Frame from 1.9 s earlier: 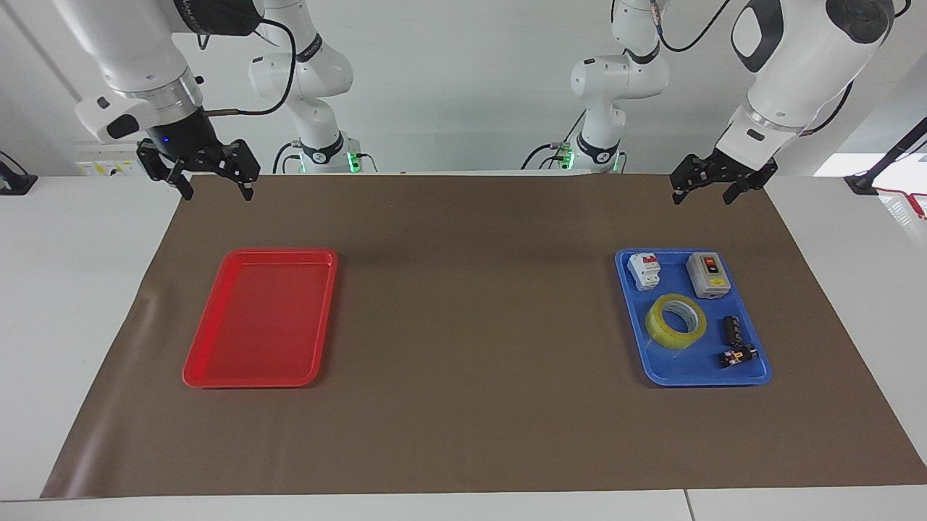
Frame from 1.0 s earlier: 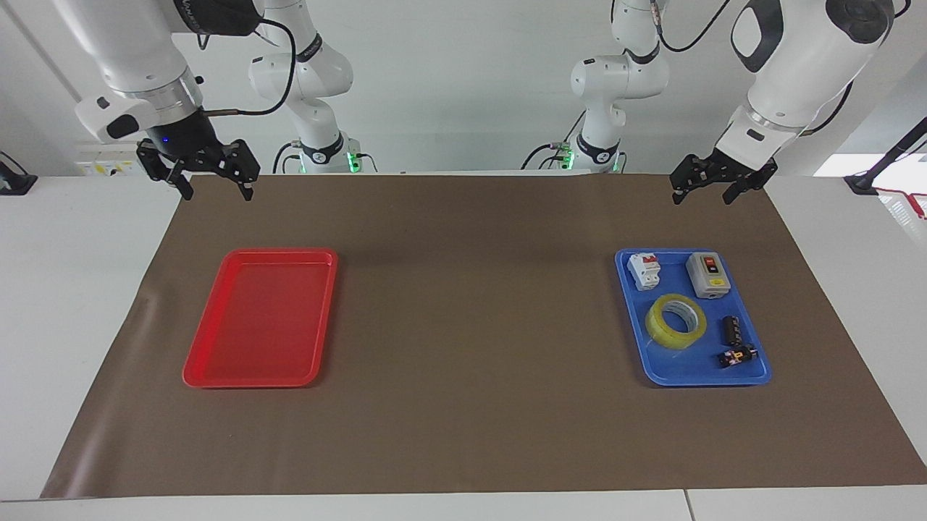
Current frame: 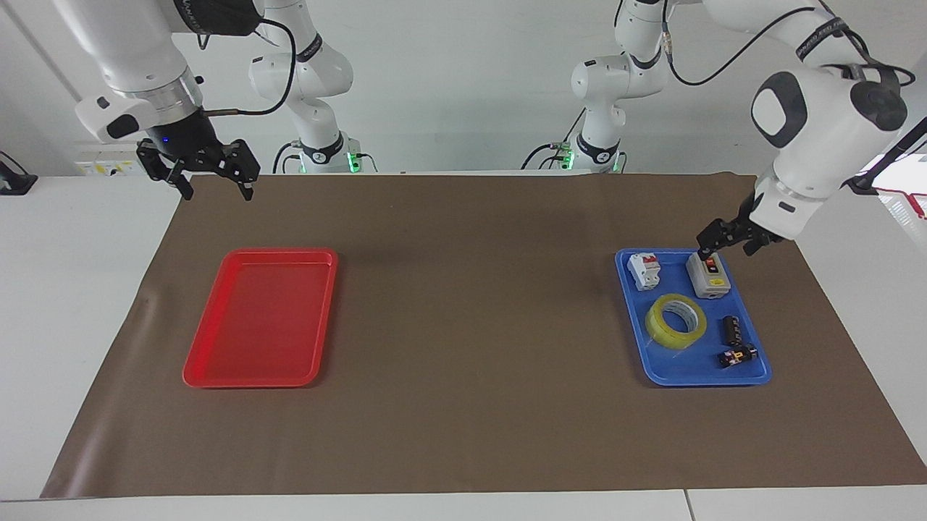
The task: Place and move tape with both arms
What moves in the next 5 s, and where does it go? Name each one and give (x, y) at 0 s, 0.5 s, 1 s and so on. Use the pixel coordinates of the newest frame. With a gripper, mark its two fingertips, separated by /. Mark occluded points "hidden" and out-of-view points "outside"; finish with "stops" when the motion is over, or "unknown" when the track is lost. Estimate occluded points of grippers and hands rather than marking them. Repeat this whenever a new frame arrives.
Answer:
yellow tape roll: (675, 321) (675, 321) (675, 321) (675, 321) (652, 304) (517, 308) (476, 313) stops
robot's left gripper: (707, 258)/(749, 253) (701, 307)/(734, 301) (696, 313)/(717, 308) (694, 318)/(702, 316) (679, 298)/(688, 295) (512, 297)/(520, 294) (488, 309)/(500, 303) (575, 296)/(612, 275) (686, 225)/(730, 217) (673, 216)/(717, 212) (675, 219)/(719, 216)
robot's right gripper: (190, 195)/(246, 196) (190, 195)/(246, 196) (190, 195)/(246, 196) (190, 195)/(246, 196) (190, 195)/(246, 196) (190, 195)/(246, 196) (190, 195)/(246, 196) (192, 196)/(248, 196) (237, 209)/(291, 205) (370, 279)/(416, 271) (430, 311)/(471, 307)

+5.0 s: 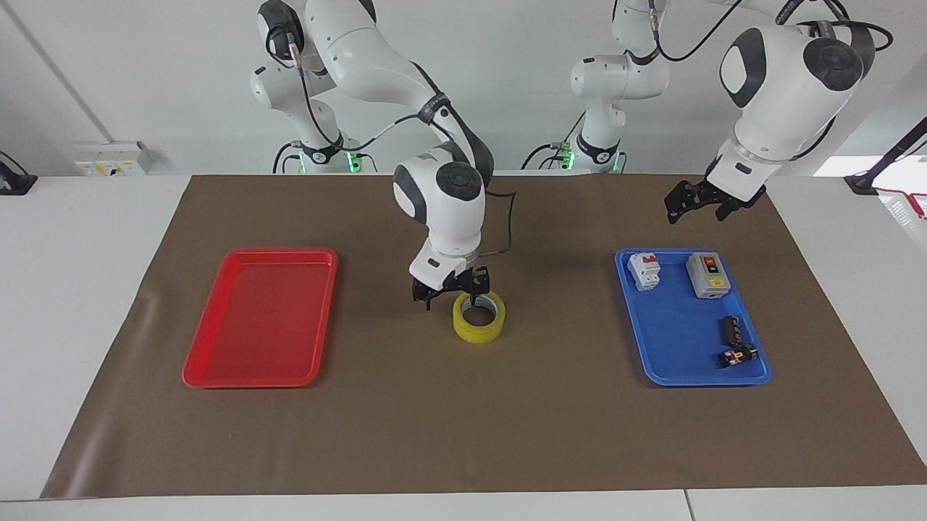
yellow tape roll: (478, 316) (478, 316) (477, 316) (460, 312) (351, 284) (273, 286) (269, 289) (262, 291) (263, 295) stops
robot's right gripper: (430, 309)/(470, 305) (439, 321)/(478, 314) (447, 326)/(463, 322) (439, 319)/(448, 317) (324, 296)/(335, 294) (237, 299)/(248, 295) (247, 305)/(257, 301) (235, 304)/(245, 301) (238, 307)/(248, 304) (235, 311)/(254, 307) (185, 271)/(233, 270)

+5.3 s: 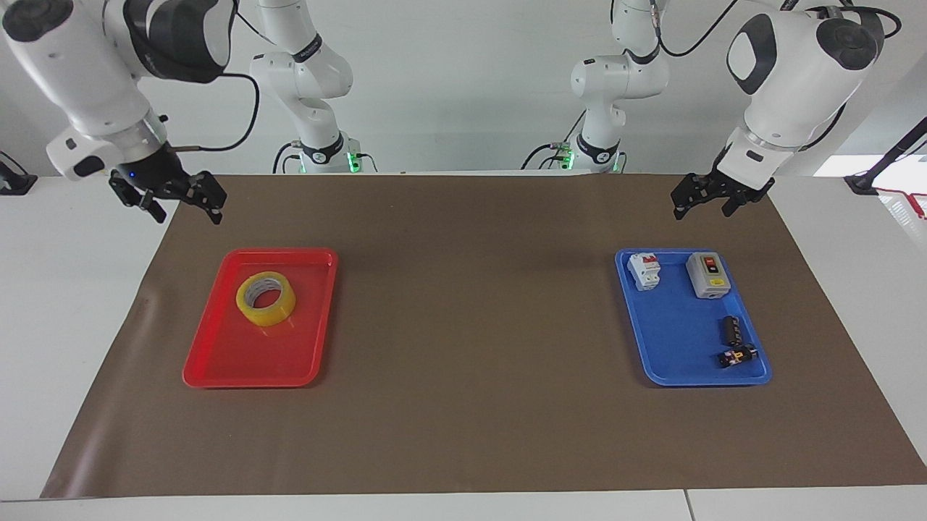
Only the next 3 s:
robot's right gripper: (164, 219)/(215, 220) (156, 180)/(209, 185) (174, 180)/(227, 183) (193, 180)/(247, 182) (188, 183)/(243, 182) stops

